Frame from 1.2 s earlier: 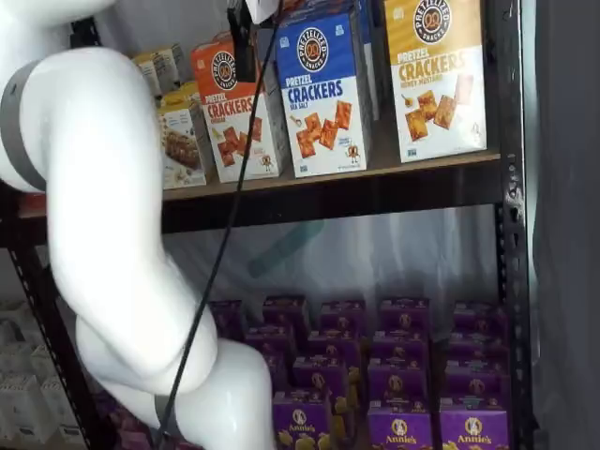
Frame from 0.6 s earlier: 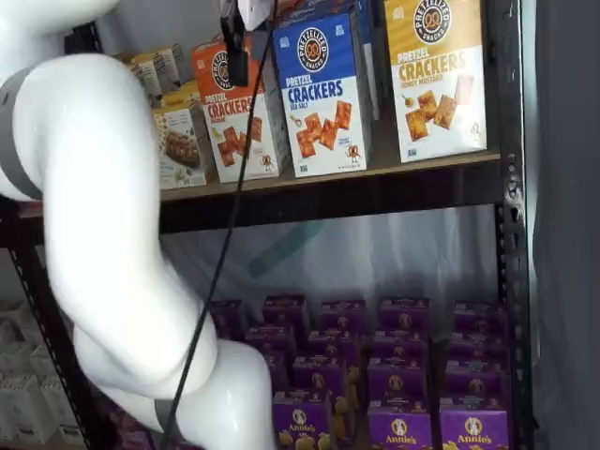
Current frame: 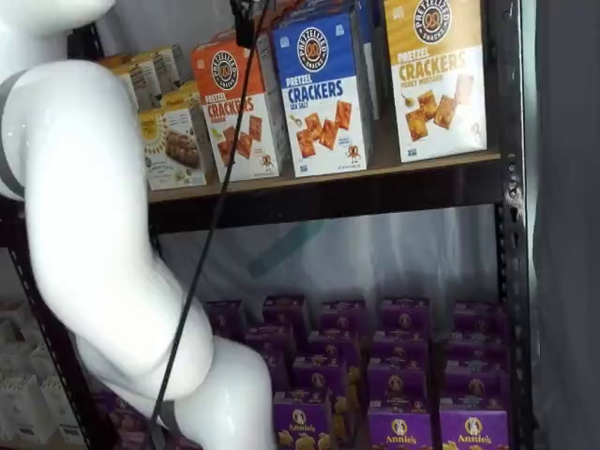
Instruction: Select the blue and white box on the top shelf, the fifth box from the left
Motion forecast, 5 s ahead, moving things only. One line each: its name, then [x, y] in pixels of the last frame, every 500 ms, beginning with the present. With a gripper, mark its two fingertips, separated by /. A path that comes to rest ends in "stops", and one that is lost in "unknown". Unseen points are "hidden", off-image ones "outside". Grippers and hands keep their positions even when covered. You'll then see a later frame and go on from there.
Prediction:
robot gripper: [245, 46]/[256, 29] [275, 42]/[283, 25] [286, 41]/[294, 24] [290, 41]/[298, 24] [293, 42]/[300, 26] [296, 53]/[304, 36] [298, 60]/[305, 43] [298, 62]/[305, 47] [297, 63]/[304, 51] stops

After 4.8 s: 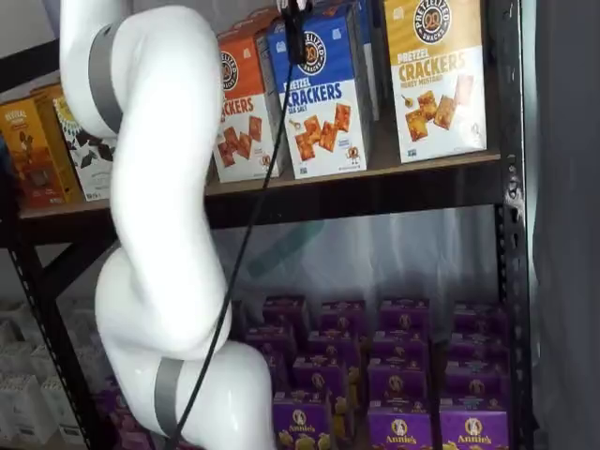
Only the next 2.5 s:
blue and white pretzel crackers box: [322, 95] [317, 95] [305, 104] [293, 114] [283, 131] [277, 153]
robot gripper: [297, 64]/[304, 53] [294, 62]/[302, 52] [280, 72]/[289, 61] [266, 83]/[275, 71] [253, 100]/[264, 87] [247, 121]/[258, 106]

